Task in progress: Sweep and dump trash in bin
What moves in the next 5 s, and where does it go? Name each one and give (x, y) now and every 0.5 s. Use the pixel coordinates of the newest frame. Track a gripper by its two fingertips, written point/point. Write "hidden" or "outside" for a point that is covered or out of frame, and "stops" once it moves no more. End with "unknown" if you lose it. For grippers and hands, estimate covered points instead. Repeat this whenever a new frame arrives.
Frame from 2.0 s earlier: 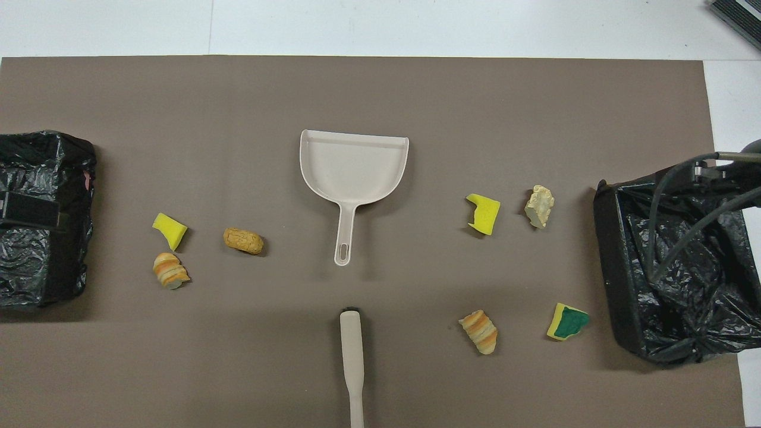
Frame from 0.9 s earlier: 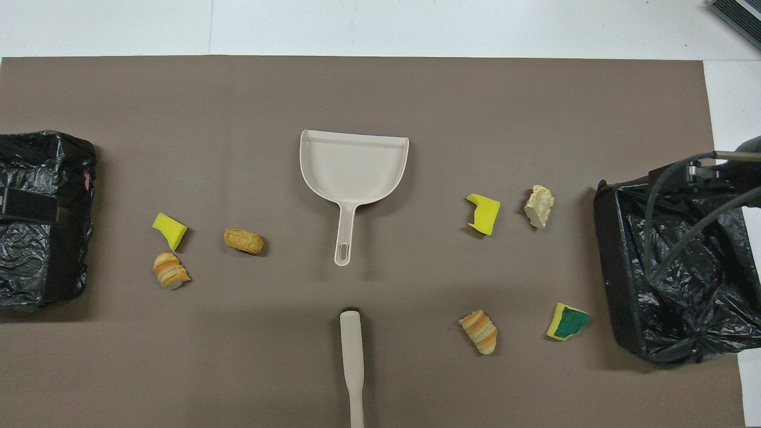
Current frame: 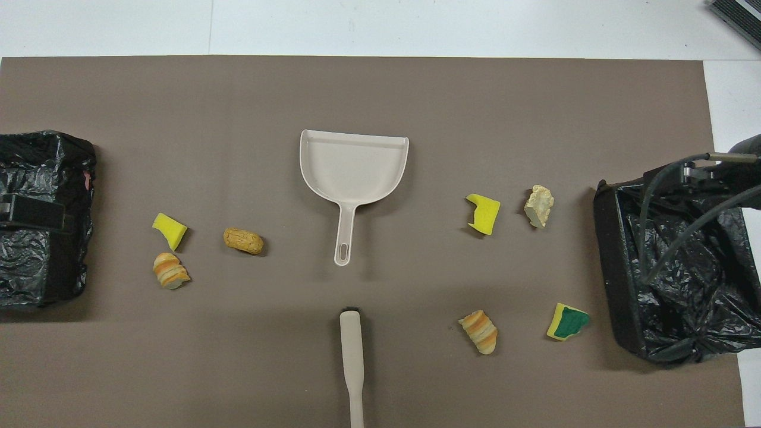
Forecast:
beige dustpan: (352, 177) (352, 177) (352, 177) (352, 177) (352, 177) (352, 177) (352, 177) (352, 177) (352, 177) (347, 176) (355, 152)
robot's left gripper: (64, 224)/outside (67, 231)/outside (68, 231)/outside (67, 235)/outside (85, 245)/(11, 244) (95, 273)/(23, 272) (95, 281)/(23, 280) (95, 281)/(23, 280) (95, 281)/(23, 280) (95, 281)/(23, 280) (124, 288)/(54, 283)
robot's right gripper: (708, 202)/(642, 195) (704, 201)/(638, 195) (698, 193)/(632, 188) (697, 194)/(631, 189) (675, 195)/(609, 192) (537, 185)/(478, 180) (434, 186)/(381, 186) (371, 215)/(323, 218) (358, 232)/(320, 236) (354, 235)/(338, 236) (366, 216)/(350, 218)

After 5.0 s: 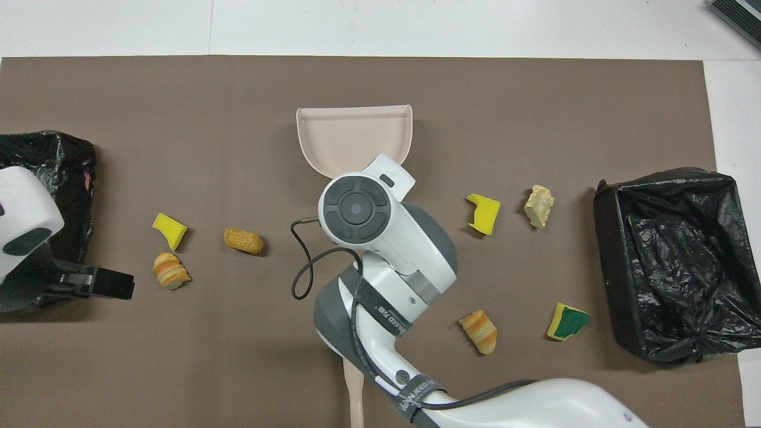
beige dustpan: (356, 151) (379, 150) (366, 184) (377, 219) (380, 238) (379, 243) (379, 244) (379, 244) (378, 244) (372, 243) (362, 241)
beige hand brush: (353, 370) (353, 370) (353, 370) (353, 370) (353, 370) (354, 372) (352, 374) (304, 385) (249, 376) (196, 322) (134, 266)
robot's left gripper: (126, 289)/(56, 284) (222, 338)/(157, 333) (337, 389)/(281, 390) (381, 420)/(333, 422) (381, 421)/(335, 423) (373, 423)/(348, 424) (360, 426)/(346, 426) outside (207, 382)/(190, 384) (126, 306)/(110, 307) (118, 294)/(103, 296)
robot's right gripper: (368, 215)/(352, 216) (424, 207)/(411, 216) (435, 200)/(430, 216) (447, 210)/(449, 225) (446, 223)/(448, 239) (446, 223)/(448, 239) (446, 223)/(448, 239) (446, 223)/(448, 239) (440, 225)/(442, 241) (427, 224)/(429, 239) (426, 223)/(427, 238)

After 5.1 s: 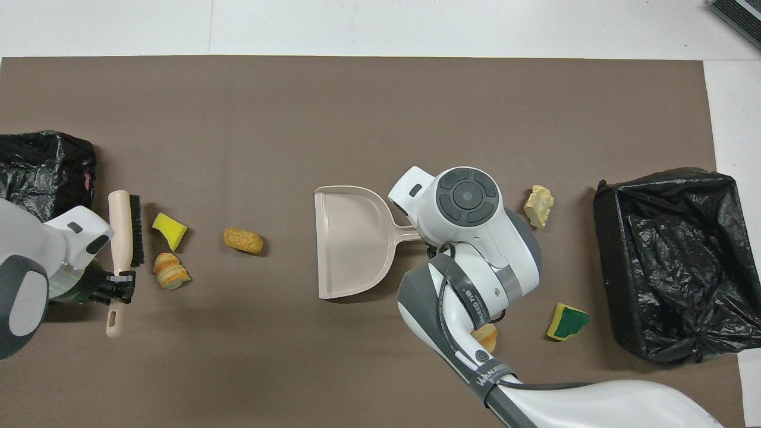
beige hand brush: (122, 256) (193, 268) (264, 280) (283, 280) (263, 299) (240, 330) (262, 322) (302, 284) (295, 272) (267, 293) (280, 306)
yellow sponge wedge: (170, 229) (229, 241) (288, 252) (321, 251) (333, 247) (333, 247) (333, 246) (333, 245) (332, 245) (330, 244) (342, 244)
brown nugget: (244, 241) (279, 240) (315, 238) (337, 229) (345, 226) stops
striped croissant piece: (170, 271) (221, 284) (272, 297) hidden (274, 298) (274, 298) (287, 288) (302, 276) hidden (293, 265) (306, 265)
robot's left gripper: (123, 297)/(108, 299) (166, 302)/(152, 304) (263, 320)/(250, 321) (308, 316)/(295, 317) (278, 331)/(264, 338) (269, 366)/(257, 375) (304, 345)/(292, 351) (333, 302)/(320, 307) (307, 303)/(293, 308) (268, 342)/(254, 345) (288, 343)/(275, 346)

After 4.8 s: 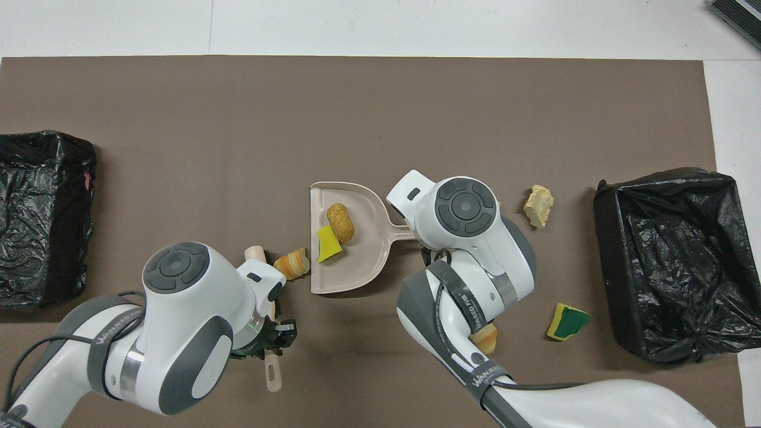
beige dustpan: (356, 237) (352, 238) (352, 238) (355, 234) (367, 219) (468, 212) (586, 220) (671, 239) (723, 254) stops
beige hand brush: (264, 310) (305, 300) (311, 300) (307, 302) (263, 299) (227, 300) (215, 301) (255, 308) (335, 344) (347, 350) (352, 350)
yellow sponge wedge: (328, 244) (364, 244) (364, 245) (367, 243) (379, 230) (480, 224) (598, 231) (683, 249) (737, 262) (731, 260) (700, 258)
brown nugget: (340, 222) (354, 219) (355, 218) (358, 214) (371, 198) (470, 190) (586, 197) (673, 216) (727, 230) (717, 228) (664, 220)
striped croissant piece: (291, 264) (329, 266) (338, 268) (350, 265) (360, 251) (459, 248) (577, 258) (661, 275) (713, 287) (706, 285) (688, 284)
robot's left gripper: (277, 348)/(264, 352) (319, 338)/(306, 341) (334, 339)/(320, 342) (284, 333)/(268, 335) (229, 353)/(211, 354) (217, 356)/(200, 357) (228, 355)/(211, 356) (329, 377)/(314, 378) (355, 395)/(341, 397) (353, 398)/(338, 398) (365, 397)/(319, 397)
robot's right gripper: (421, 223)/(422, 238) (418, 225)/(419, 240) (418, 225)/(419, 239) (426, 217)/(426, 232) (474, 202)/(474, 219) (599, 199)/(601, 217) (734, 219)/(736, 237) outside outside outside outside

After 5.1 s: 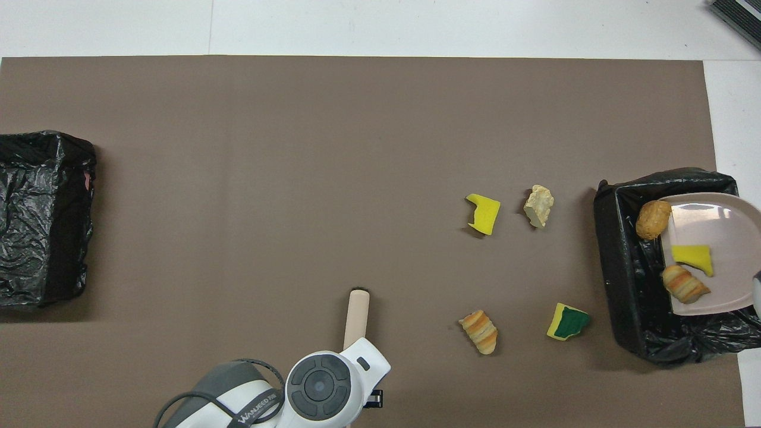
beige dustpan: (724, 253) (749, 259) (760, 254) (733, 221) (660, 169) (560, 107) (455, 93) (360, 138) (347, 149) (347, 156) (347, 156)
robot's left gripper: (366, 394)/(320, 394) (336, 319)/(287, 325) (245, 269)/(192, 273) (157, 239)/(98, 242) (96, 217)/(31, 219) (76, 220)/(5, 220) (81, 228)/(11, 227) stops
robot's right gripper: outside outside outside outside (731, 170)/(718, 190) (571, 150)/(553, 162) (440, 174)/(421, 178) (364, 207)/(348, 208) (349, 211)/(334, 211) (356, 211)/(319, 209) (363, 219)/(314, 210)

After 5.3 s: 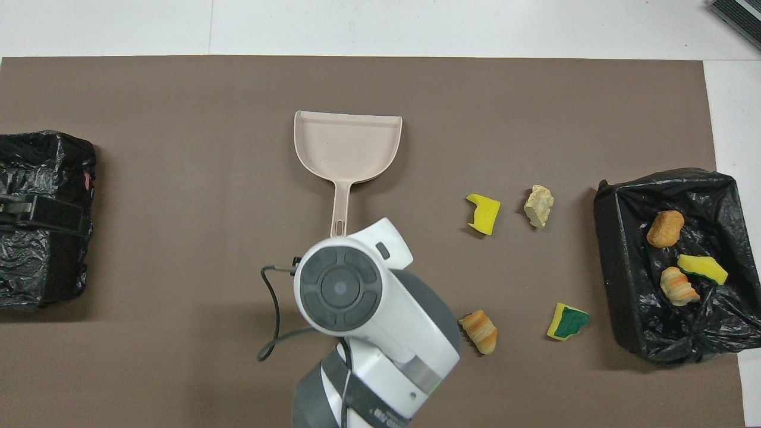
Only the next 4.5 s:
beige hand brush: (353, 351) (353, 351) (353, 351) (353, 351) (356, 352) (374, 343) (402, 319) (467, 301) (551, 337) (570, 370)
robot's left gripper: (81, 227)/(11, 226) (81, 227)/(11, 226) (81, 227)/(11, 226) (81, 227)/(11, 226) (81, 227)/(11, 226) (89, 213)/(19, 211) (219, 168)/(159, 165) (335, 192)/(287, 189) (365, 222)/(321, 219) (359, 212)/(316, 206)
robot's right gripper: (367, 280)/(316, 271) (371, 387)/(322, 378) (370, 408)/(326, 397) (365, 408)/(327, 398) (352, 408)/(338, 403) (346, 395)/(333, 390) (409, 365)/(395, 359) (508, 351)/(494, 345) (552, 393)/(537, 385) (555, 422)/(542, 412)

